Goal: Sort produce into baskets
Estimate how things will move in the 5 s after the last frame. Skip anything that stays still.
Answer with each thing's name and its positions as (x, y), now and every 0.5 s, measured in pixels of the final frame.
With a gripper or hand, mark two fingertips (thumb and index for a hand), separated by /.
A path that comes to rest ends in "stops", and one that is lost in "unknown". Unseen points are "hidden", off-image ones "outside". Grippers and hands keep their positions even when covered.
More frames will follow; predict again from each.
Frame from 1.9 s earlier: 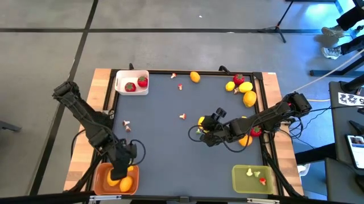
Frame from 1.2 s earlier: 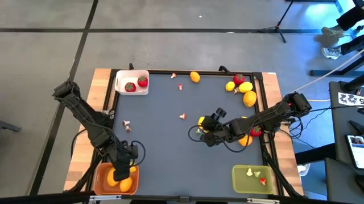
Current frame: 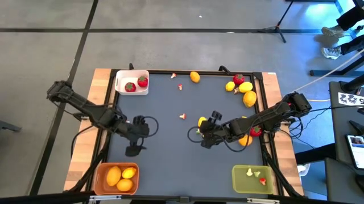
pale toy mushroom: (198, 130) hidden hidden hidden hidden hidden hidden hidden hidden (244, 173) (244, 173)
robot's left gripper: (149, 133)/(146, 149) (158, 121)/(157, 137) (160, 121)/(158, 137) (161, 121)/(159, 138) (162, 121)/(160, 138) (164, 121)/(162, 138) (165, 117)/(164, 134) stops
robot's right gripper: (200, 131)/(203, 124) (197, 138)/(198, 131) (198, 135)/(199, 128) (198, 133)/(198, 131) (203, 138)/(203, 137) (216, 150)/(217, 148) (229, 167)/(229, 165) (239, 174)/(240, 173) (247, 173)/(248, 172) (247, 172)/(253, 169) (240, 158)/(247, 154)

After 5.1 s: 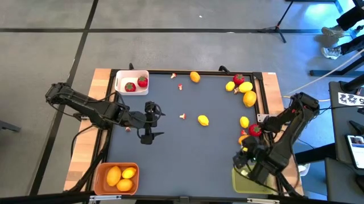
red-capped toy mushroom: (183, 116) (183, 116) (183, 116) (183, 116) (183, 115) (183, 115) (185, 115) (187, 117) (192, 121) (204, 136) (219, 150)
robot's right gripper: (237, 153)/(244, 148) (221, 137)/(227, 131) (202, 125)/(206, 118) (187, 118)/(191, 111) (182, 117)/(186, 111) (184, 115)/(186, 112) (184, 114)/(185, 113) (186, 116)/(186, 115) (194, 120)/(195, 119) (206, 136)/(206, 135) (223, 151)/(223, 150)

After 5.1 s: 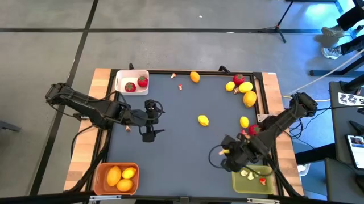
red-capped toy mushroom: (222, 152) (239, 167) (246, 172) (247, 172) hidden (248, 172) stops
robot's right gripper: (225, 154)/(226, 153) (240, 169)/(241, 168) (250, 174)/(251, 173) (248, 174)/(254, 171) (227, 155)/(232, 150) (216, 135)/(222, 130) (213, 129)/(219, 123) (202, 128)/(212, 117) (200, 123)/(208, 113) (201, 122)/(207, 114) (203, 123)/(207, 116)

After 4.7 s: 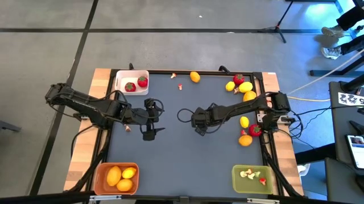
yellow lemon: hidden hidden (197, 118) (186, 120) (180, 123) (178, 123) (178, 123) (175, 123) hidden hidden hidden
robot's left gripper: (164, 112)/(165, 128) (164, 112)/(165, 128) (166, 110)/(166, 127) (170, 112)/(171, 128) (177, 118)/(177, 131) (178, 120)/(178, 128) (178, 121)/(178, 128) (175, 121)/(175, 127) (159, 124)/(158, 130) (137, 146)/(136, 151) (116, 164)/(118, 168)
robot's right gripper: (201, 123)/(207, 115) (204, 122)/(207, 117) (200, 122)/(203, 117) (185, 124)/(187, 118) (181, 126)/(182, 120) (179, 128)/(180, 121) (179, 126)/(181, 120) (179, 128)/(182, 118) (183, 134)/(186, 121) (184, 134)/(187, 121) (183, 124)/(186, 111)

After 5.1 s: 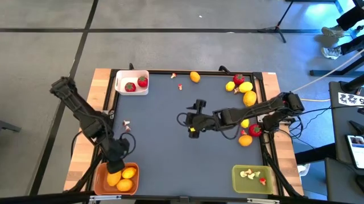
yellow lemon: hidden (104, 168) (107, 164) stops
hand on the right: outside outside outside outside outside outside outside (208, 202)/(220, 194) (206, 198)/(218, 190) stops
robot's left gripper: (113, 164)/(115, 169) (102, 164)/(105, 169) (105, 159)/(110, 166) (109, 156)/(113, 166) (127, 142)/(127, 154) (149, 131)/(147, 142) (159, 121)/(158, 133) (160, 120)/(160, 131) (161, 117)/(161, 128) stops
robot's right gripper: (184, 122)/(187, 109) (186, 119)/(189, 106) (186, 121)/(188, 109) (186, 121)/(189, 109) (185, 121)/(189, 109) (187, 109)/(193, 98) (193, 89)/(201, 82) (193, 81)/(201, 74) (194, 78)/(202, 72) (193, 82)/(201, 77) (192, 83)/(199, 77)

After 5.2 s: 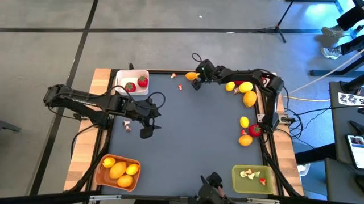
small orange fruit: (191, 76) (192, 76) (191, 76) (190, 76) (189, 74) (180, 93) (173, 107) (167, 118) (167, 118) (156, 124) (129, 153)
hand on the right: (206, 197)/(219, 188) (204, 193)/(216, 183) (202, 192)/(214, 181) (202, 192)/(214, 183) (201, 195)/(212, 186) outside outside outside outside outside outside
robot's left gripper: (161, 116)/(161, 128) (161, 116)/(161, 128) (161, 116)/(161, 128) (161, 116)/(161, 128) (160, 117)/(161, 129) (159, 113)/(162, 124) (161, 116)/(165, 126) (166, 113)/(169, 124) (167, 115)/(169, 123) (155, 122)/(157, 131) (124, 153)/(128, 160)
robot's right gripper: (194, 81)/(201, 74) (188, 77)/(194, 69) (190, 81)/(196, 73) (191, 79)/(195, 75) (190, 77)/(194, 72) (183, 96)/(184, 90) (174, 118)/(173, 111) (170, 124)/(170, 116) (169, 123)/(169, 114) (182, 127)/(182, 115) (184, 128)/(183, 116)

